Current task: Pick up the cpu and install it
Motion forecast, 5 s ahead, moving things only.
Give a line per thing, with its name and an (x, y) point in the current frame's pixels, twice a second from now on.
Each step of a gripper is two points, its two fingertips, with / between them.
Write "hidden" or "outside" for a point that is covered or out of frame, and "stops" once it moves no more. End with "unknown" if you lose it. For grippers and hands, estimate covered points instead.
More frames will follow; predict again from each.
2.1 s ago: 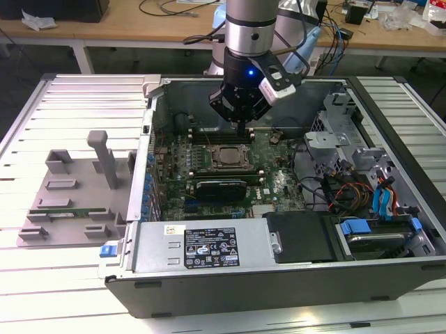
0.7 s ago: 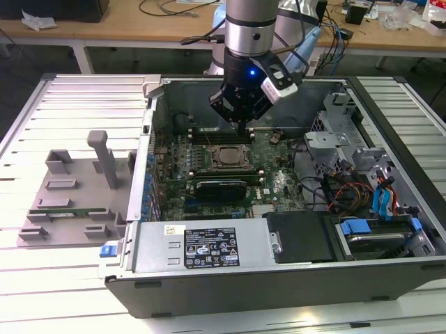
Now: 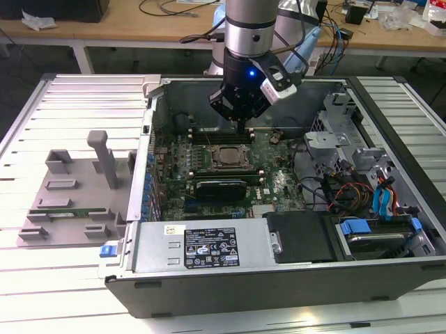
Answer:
gripper: (239, 134)/(239, 135) (239, 136)/(239, 136) (237, 137)/(237, 137) (231, 137)/(231, 137) (229, 137)/(228, 137) (226, 137)/(226, 137) (224, 137)/(223, 137) (219, 137)/(219, 137) (215, 137)/(214, 137) (209, 136)/(209, 136) (206, 136)/(206, 136)

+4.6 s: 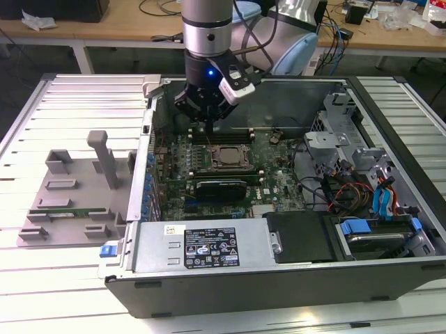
thin metal CPU socket lever: (207, 138) (207, 138) (207, 138) (207, 138) (207, 138) (207, 138) (208, 138) (209, 137) (210, 137) (211, 137) (220, 139)
gripper: (209, 136)/(208, 136) (206, 137)/(205, 137) (204, 137)/(203, 137) (202, 137)/(202, 137) (199, 136)/(199, 136) (197, 133)/(196, 133) (197, 131)/(197, 131) (201, 131)/(201, 131) (205, 131)/(205, 131) (208, 131)/(207, 131) (210, 131)/(209, 131)

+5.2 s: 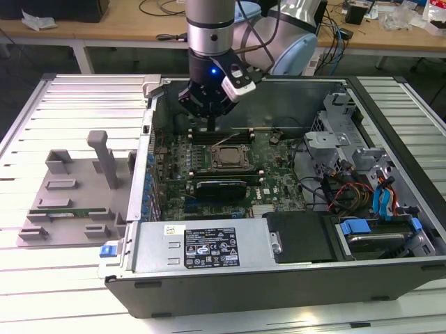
gripper: (211, 131)/(211, 131) (214, 131)/(214, 131) (215, 132)/(214, 132) (214, 129)/(214, 129) (217, 131)/(217, 131) (218, 132)/(218, 132) (220, 133)/(220, 133) (221, 134)/(221, 134) (222, 136)/(222, 136) (224, 139)/(224, 139) (227, 141)/(227, 141)

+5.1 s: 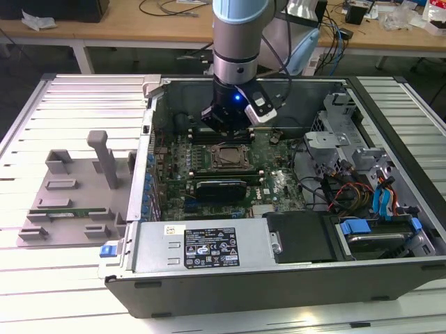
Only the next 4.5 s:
gripper: (229, 142)/(228, 142) (232, 145)/(231, 146) (234, 146)/(234, 146) (235, 148)/(235, 148) (235, 149)/(235, 149) (236, 149)/(236, 149) (235, 146)/(235, 146) stops

